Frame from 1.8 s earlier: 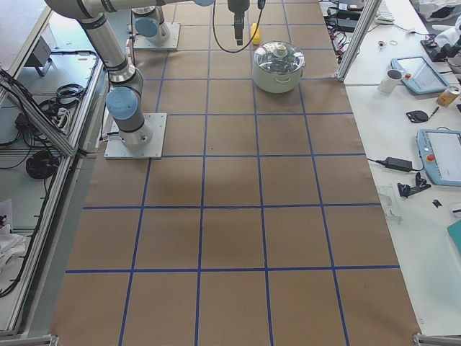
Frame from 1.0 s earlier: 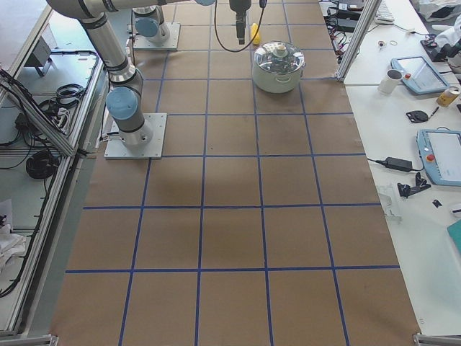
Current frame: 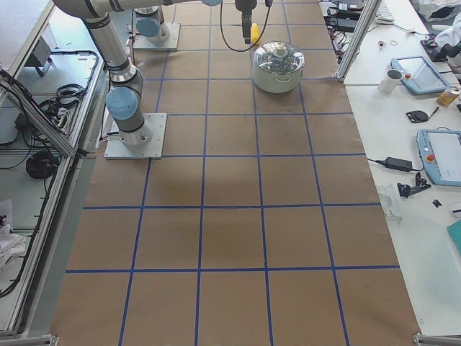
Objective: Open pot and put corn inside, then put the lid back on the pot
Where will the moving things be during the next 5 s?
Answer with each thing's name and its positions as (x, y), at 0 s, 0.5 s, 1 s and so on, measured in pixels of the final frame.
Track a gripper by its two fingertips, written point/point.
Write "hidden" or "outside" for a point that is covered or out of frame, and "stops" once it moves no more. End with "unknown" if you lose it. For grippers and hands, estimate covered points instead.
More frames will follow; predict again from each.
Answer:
glass pot lid: (279, 57) (279, 57) (279, 57) (279, 57) (279, 57) (279, 57) (279, 57) (275, 55) (269, 52) (263, 49) (253, 49)
robot's left gripper: outside outside outside (251, 5)/(266, 7) (250, 15)/(265, 16) (251, 24)/(265, 25) (253, 31)/(267, 31) (248, 35)/(262, 36) (247, 37)/(261, 38) (248, 37)/(260, 38) (252, 38)/(258, 38)
robot's right gripper: (251, 31)/(250, 45) (275, 30)/(276, 44) (287, 38)/(287, 51) (288, 43)/(287, 56) (285, 46)/(286, 57) (283, 48)/(283, 58) (283, 51)/(283, 57) (284, 46)/(284, 53) (280, 35)/(281, 41) (262, 39)/(262, 46) (253, 39)/(253, 47)

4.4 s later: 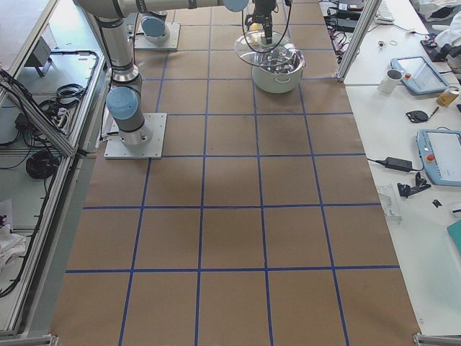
glass pot lid: (265, 49) (255, 49) (246, 50) (246, 49) (246, 49) (246, 48) (246, 49) stops
yellow corn cob: (255, 34) (257, 32) (259, 29) (262, 24) (266, 18) (269, 15) (275, 27) (280, 40) (285, 50) (285, 54) (284, 60)
robot's left gripper: (247, 37)/(260, 38) (250, 38)/(258, 39) (255, 36)/(260, 36) (250, 26)/(255, 26) (256, 13)/(261, 14) (265, 19)/(271, 19) (273, 35)/(279, 35) (281, 47)/(287, 46) (281, 52)/(287, 51) (281, 55)/(286, 55) (281, 57)/(288, 56)
robot's right gripper: (267, 38)/(268, 45) (253, 39)/(254, 47) (251, 38)/(252, 46) (251, 37)/(252, 45) (251, 37)/(252, 44) (251, 37)/(252, 45) stops

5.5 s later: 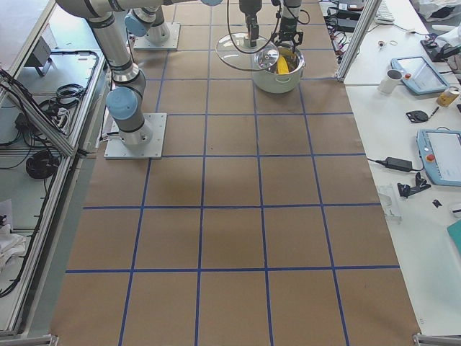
glass pot lid: (247, 52) (260, 51) (273, 51) (276, 52) (277, 53) (278, 55) stops
robot's left gripper: (277, 56)/(291, 55) (276, 36)/(295, 35) (266, 8)/(283, 10) outside outside outside outside outside stops
robot's right gripper: (252, 40)/(254, 47) (258, 41)/(260, 48) (277, 41)/(279, 48) (280, 41)/(282, 47) (278, 45)/(280, 52) (280, 48)/(282, 54) stops

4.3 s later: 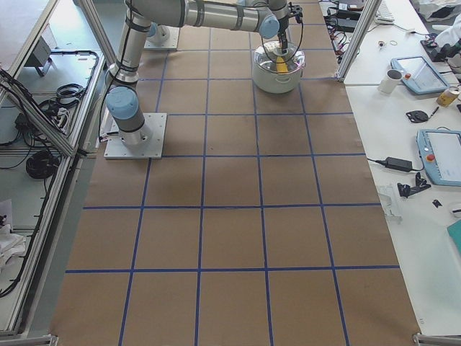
robot's right gripper: (283, 49)/(285, 55) (283, 49)/(285, 55) (283, 50)/(285, 56) (283, 49)/(286, 56) (282, 38)/(287, 49) (268, 40)/(270, 53) (249, 35)/(248, 47) stops

